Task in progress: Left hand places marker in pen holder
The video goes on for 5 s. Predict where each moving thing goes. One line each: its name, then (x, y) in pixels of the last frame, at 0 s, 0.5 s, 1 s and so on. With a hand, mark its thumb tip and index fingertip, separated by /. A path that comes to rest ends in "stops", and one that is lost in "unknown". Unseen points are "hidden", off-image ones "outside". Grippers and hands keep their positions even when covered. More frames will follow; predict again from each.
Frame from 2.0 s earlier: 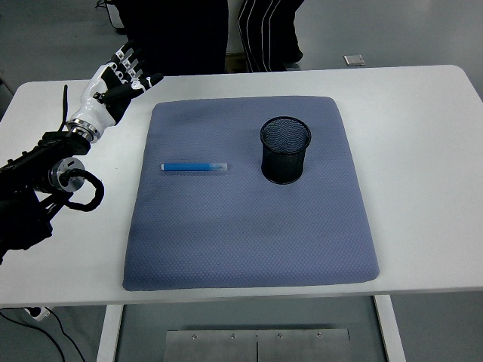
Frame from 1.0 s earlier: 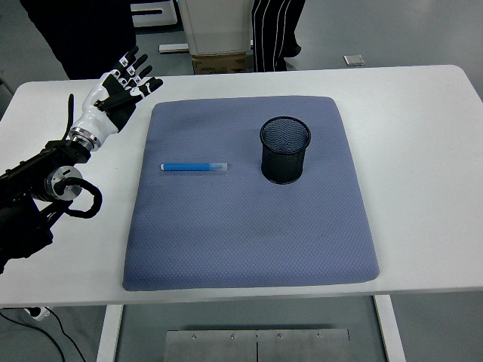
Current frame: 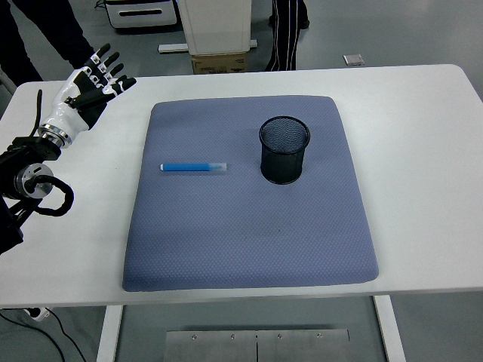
black and white five-fingered robot hand: (134, 80)/(122, 66) (181, 104)/(171, 85) (214, 104)/(212, 66) (194, 172)/(213, 119) (169, 185)/(208, 138) (170, 180)/(208, 134) (168, 178)/(211, 135) (170, 185)/(218, 144) (168, 186)/(215, 147) (173, 190)/(222, 153) (178, 194)/(228, 159)

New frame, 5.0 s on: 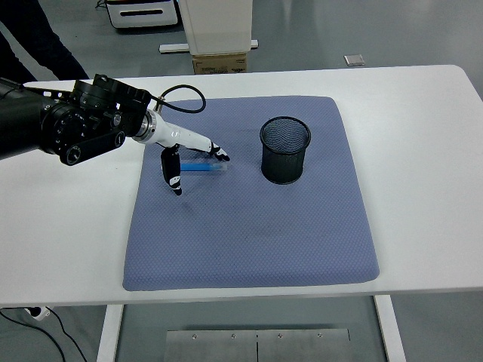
blue marker with translucent cap: (194, 167) (194, 167) (194, 167) (193, 173) (190, 177) (194, 174) (195, 173) (196, 170) (199, 165) (203, 159) (214, 141)
black and white five-fingered robot hand: (179, 195)/(229, 160) (177, 194)/(227, 161) (181, 191)/(223, 164) (189, 185)/(216, 171) (192, 182)/(210, 176) (194, 180)/(209, 177) (194, 179)/(208, 176) (196, 175)/(210, 174) (199, 170)/(213, 168) (205, 163)/(217, 160) (216, 145)/(229, 141)

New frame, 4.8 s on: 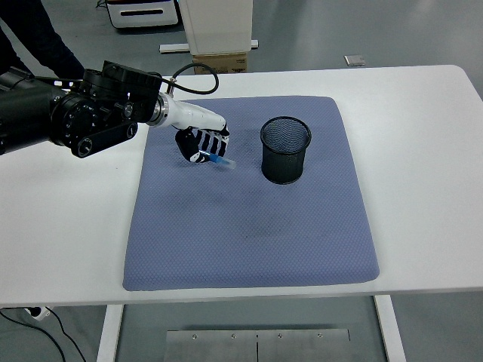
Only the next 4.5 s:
blue marker with translucent cap: (207, 155) (224, 123) (266, 109) (304, 100) (321, 113) (313, 127) (288, 147) stops
black and white five-fingered robot hand: (208, 158)/(221, 155) (226, 126)/(239, 122) (267, 112)/(279, 103) (304, 102)/(316, 90) (319, 115)/(332, 101) (317, 119)/(334, 101) (304, 105)/(322, 65) (249, 76)/(241, 21) (144, 80)/(127, 59) (97, 94)/(79, 86)

